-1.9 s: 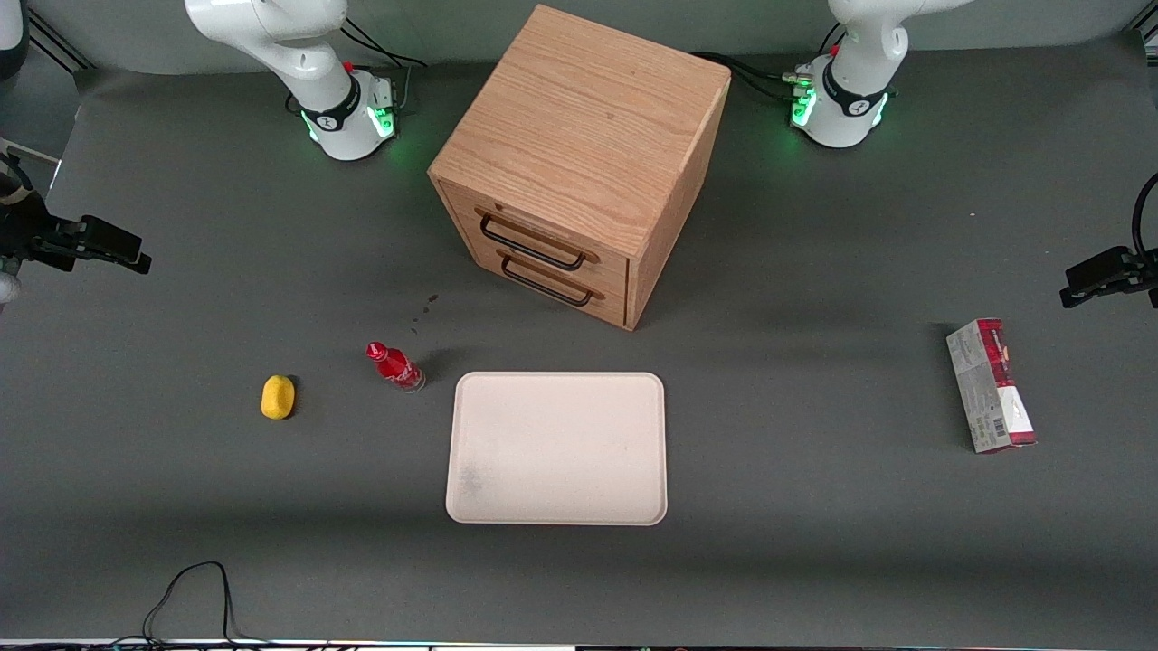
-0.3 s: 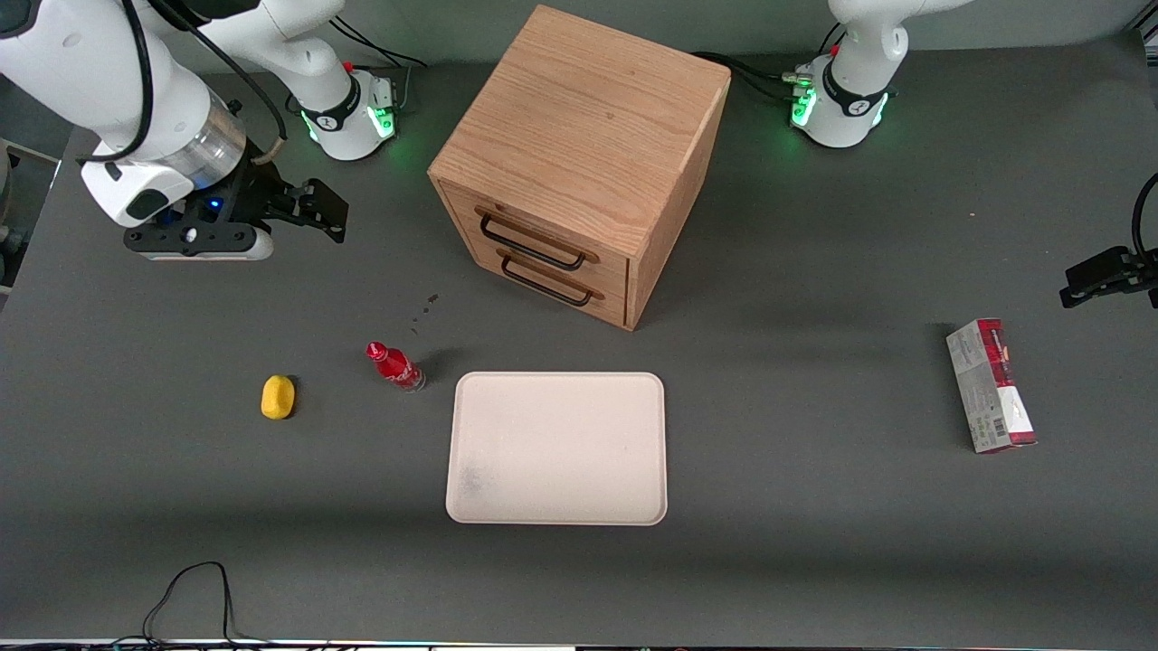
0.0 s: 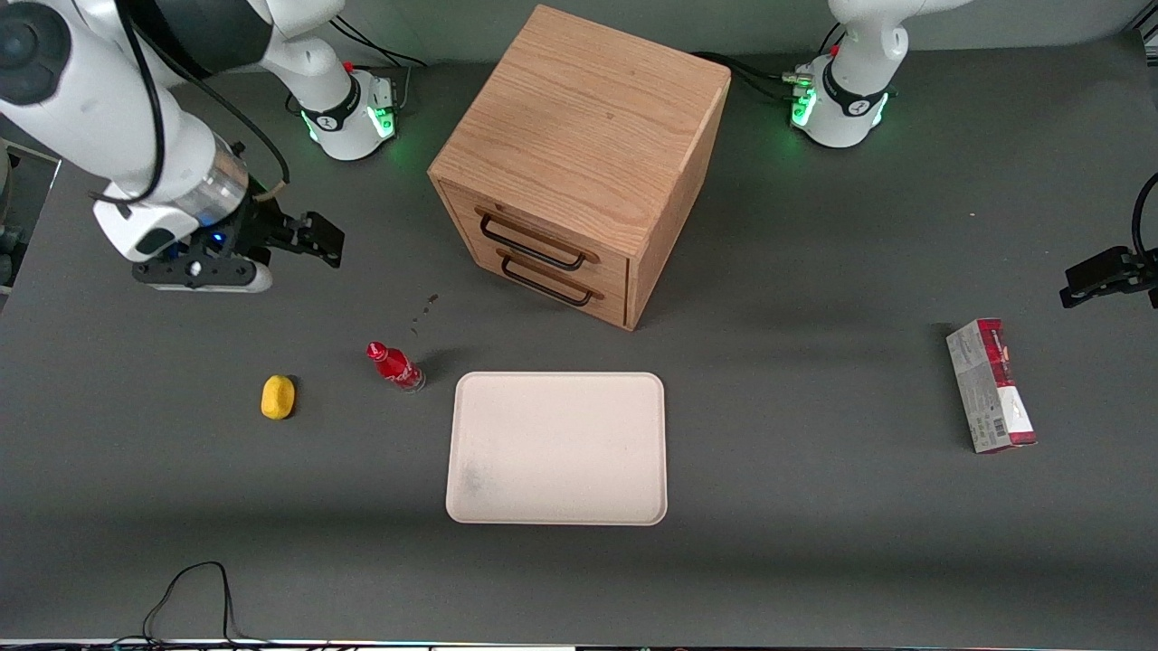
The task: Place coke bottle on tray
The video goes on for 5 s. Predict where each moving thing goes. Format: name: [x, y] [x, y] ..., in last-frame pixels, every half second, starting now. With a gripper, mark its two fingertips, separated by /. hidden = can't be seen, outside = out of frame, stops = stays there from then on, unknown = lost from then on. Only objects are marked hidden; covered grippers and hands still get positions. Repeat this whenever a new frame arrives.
red coke bottle: [396, 367] [396, 367] [396, 367] [396, 367] [396, 367] [396, 367] [396, 367] [388, 367] [378, 367] [366, 366] [337, 349]
gripper: [271, 261]/[336, 262] [308, 315]/[368, 317] [341, 347]/[396, 349] [343, 356]/[396, 355] [349, 357]/[401, 356] [358, 354]/[410, 354] [356, 356]/[408, 356] [374, 356]/[398, 356] [376, 359]/[393, 359] [335, 349]/[354, 349] [296, 327]/[319, 327]

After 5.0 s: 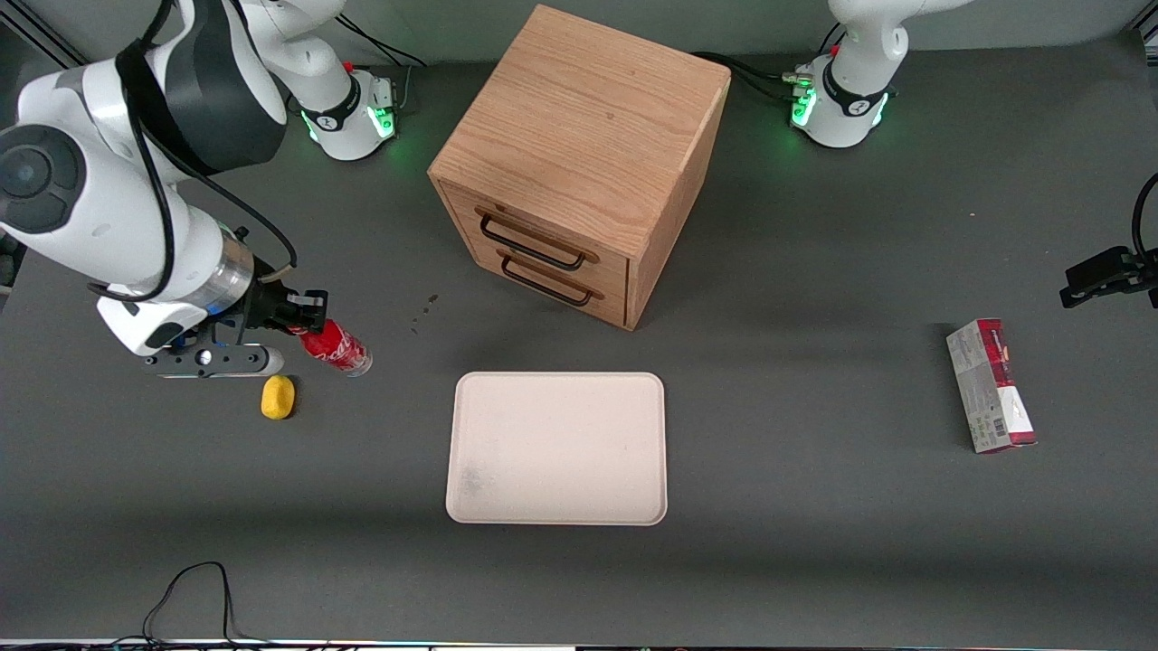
red coke bottle: [333, 345] [377, 386] [412, 409] [447, 433] [465, 450] stops
gripper: [297, 327]/[319, 327] [344, 369]/[367, 367] [404, 387]/[426, 383] [428, 423]/[448, 419] [444, 441]/[463, 438] [451, 449]/[470, 445] [436, 451]/[482, 443] [372, 355]/[437, 345] [253, 294]/[320, 292] [130, 291]/[193, 292] [105, 257]/[172, 258]

